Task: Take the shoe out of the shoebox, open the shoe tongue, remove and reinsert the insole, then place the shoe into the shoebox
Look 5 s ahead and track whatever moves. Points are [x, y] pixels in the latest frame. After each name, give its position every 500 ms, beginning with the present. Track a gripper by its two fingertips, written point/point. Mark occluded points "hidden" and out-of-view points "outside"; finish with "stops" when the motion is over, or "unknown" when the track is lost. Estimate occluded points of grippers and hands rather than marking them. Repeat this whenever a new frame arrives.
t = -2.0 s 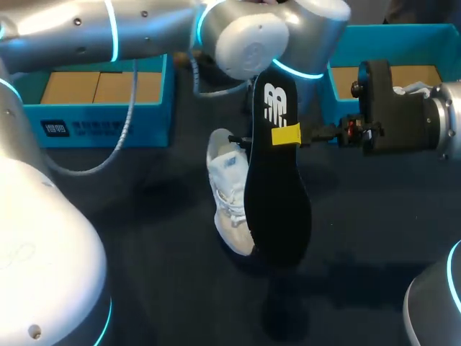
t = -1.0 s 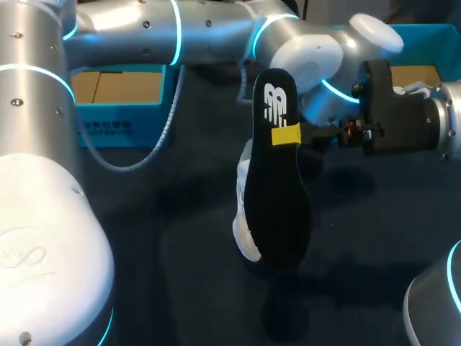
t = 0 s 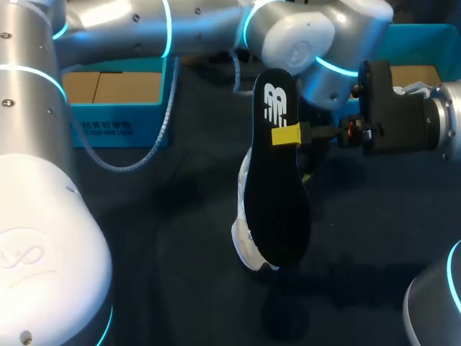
black and blue insole: [277, 173] [282, 165] [303, 149] [326, 159] [338, 153] [332, 133] [332, 123] [326, 113] [319, 104] [310, 99] [295, 98]
robot's left gripper: [296, 181]/[264, 175] [308, 153]/[271, 153] [297, 122]/[257, 126] [282, 115]/[240, 121] [280, 114]/[240, 124] [283, 100]/[244, 115] [274, 78]/[242, 103] [272, 68]/[249, 98] [268, 69]/[253, 102] [269, 70]/[263, 105] [277, 76]/[275, 100]
robot's right gripper: [272, 139]/[272, 140] [279, 131]/[279, 131] [308, 113]/[308, 114] [329, 124]/[330, 124] [340, 114]/[340, 115] [332, 95]/[332, 96] [329, 87]/[329, 88] [328, 87]/[328, 88] [324, 72]/[324, 73] [307, 65]/[307, 66] [289, 66]/[289, 67]

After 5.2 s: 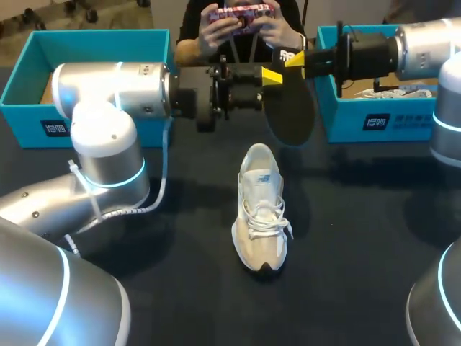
black and blue insole: [290, 98] [283, 94] [277, 90] [271, 94] [268, 94] [269, 91] [271, 84] [272, 76] [274, 89] [276, 105] [278, 117]
robot's left gripper: [282, 81]/[281, 97] [286, 90]/[286, 92] [276, 87]/[276, 89] [272, 90]/[272, 92] [267, 89]/[267, 92] [267, 84]/[267, 87] [266, 78]/[265, 81] [272, 76]/[272, 79] [272, 84]/[271, 85] [278, 97]/[278, 97] [279, 104]/[279, 102]
robot's right gripper: [285, 67]/[285, 68] [282, 70]/[282, 77] [299, 70]/[302, 99] [322, 81]/[321, 111] [340, 87]/[337, 117] [340, 87]/[337, 117] [340, 87]/[337, 117] [340, 87]/[337, 117] [340, 87]/[337, 117] [340, 87]/[337, 117] [333, 88]/[338, 116]

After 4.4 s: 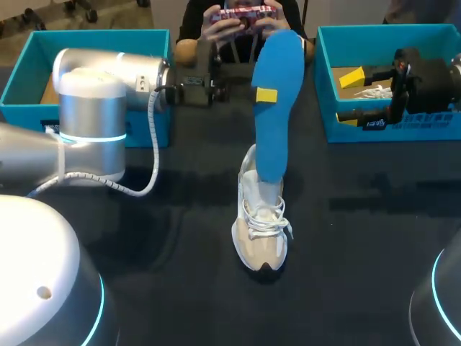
black and blue insole: [276, 102] [278, 115] [279, 126] [278, 131] [278, 133] [278, 135] [278, 135] [278, 135] [275, 131] [272, 128] [270, 124]
robot's left gripper: [276, 96]/[276, 95] [280, 102]/[280, 100] [279, 111]/[279, 109] [277, 116]/[277, 114] [278, 117]/[278, 115] [278, 117]/[278, 115] [278, 117]/[278, 115] [278, 117]/[278, 115] [276, 112]/[275, 110] [273, 110]/[273, 109] [270, 107]/[269, 105]
robot's right gripper: [340, 87]/[337, 117] [334, 89]/[337, 117] [319, 84]/[334, 112] [303, 79]/[329, 104] [287, 79]/[324, 99] [270, 86]/[313, 99] [260, 93]/[306, 101] [257, 93]/[303, 99] [270, 88]/[315, 99] [293, 87]/[333, 104] [313, 90]/[345, 113]

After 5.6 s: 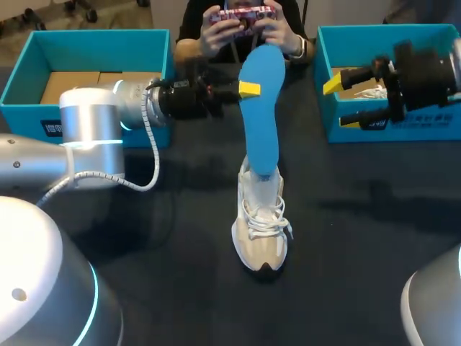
black and blue insole: [261, 107] [258, 81] [250, 60] [245, 49] [243, 53] [243, 66] [249, 78] [254, 89] [267, 94] [279, 96] [290, 97]
robot's left gripper: [260, 91]/[260, 89] [256, 73]/[255, 73] [249, 60]/[248, 61] [244, 53]/[244, 55] [244, 56]/[244, 59] [244, 70]/[243, 72] [250, 78]/[250, 80] [253, 90]/[253, 91] [268, 98]/[268, 99] [283, 100]/[283, 101] [293, 99]/[293, 101]
robot's right gripper: [325, 93]/[339, 122] [332, 97]/[331, 126] [333, 99]/[330, 128] [333, 98]/[330, 127] [333, 98]/[330, 127] [333, 98]/[330, 127] [331, 99]/[329, 128] [317, 101]/[315, 130] [303, 99]/[302, 129] [294, 103]/[293, 124] [292, 109]/[292, 119]

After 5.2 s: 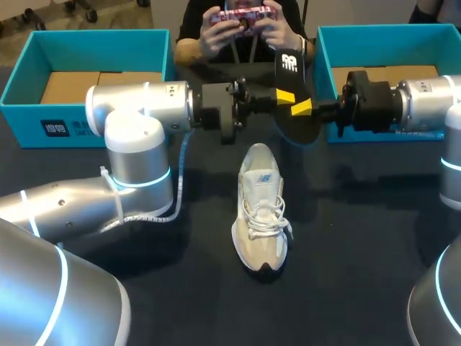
black and blue insole: [295, 98] [297, 96] [300, 94] [297, 87] [295, 87] [291, 85] [278, 91] [266, 98] [264, 102] [257, 112] [256, 122]
robot's left gripper: [294, 100]/[294, 102] [291, 91]/[290, 102] [267, 78]/[264, 116] [248, 84]/[244, 125] [249, 83]/[245, 125] [242, 92]/[235, 132] [231, 115]/[220, 151] [224, 130]/[215, 164] [229, 150]/[222, 183] [234, 153]/[229, 185] [237, 154]/[233, 187]
robot's right gripper: [292, 113]/[291, 116] [292, 112]/[292, 113] [297, 113]/[297, 114] [292, 113]/[291, 113] [290, 111]/[290, 112] [289, 113]/[289, 113] [273, 122]/[273, 122] [263, 128]/[263, 128] [262, 132]/[262, 131] [252, 140]/[253, 139] [250, 148]/[250, 147]

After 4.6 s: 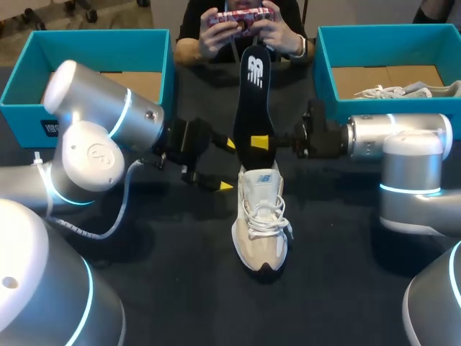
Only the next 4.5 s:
black and blue insole: [255, 113] [256, 124] [258, 135] [260, 145] [260, 149] [260, 149] [259, 149] [260, 164] [261, 168] [261, 169]
robot's right gripper: [251, 141]/[251, 140] [250, 150]/[250, 149] [255, 162]/[255, 161] [257, 171]/[257, 170] [257, 176]/[258, 175] [255, 169]/[255, 166] [258, 162]/[258, 161] [260, 176]/[260, 176] [257, 181]/[258, 179] [257, 166]/[257, 163]

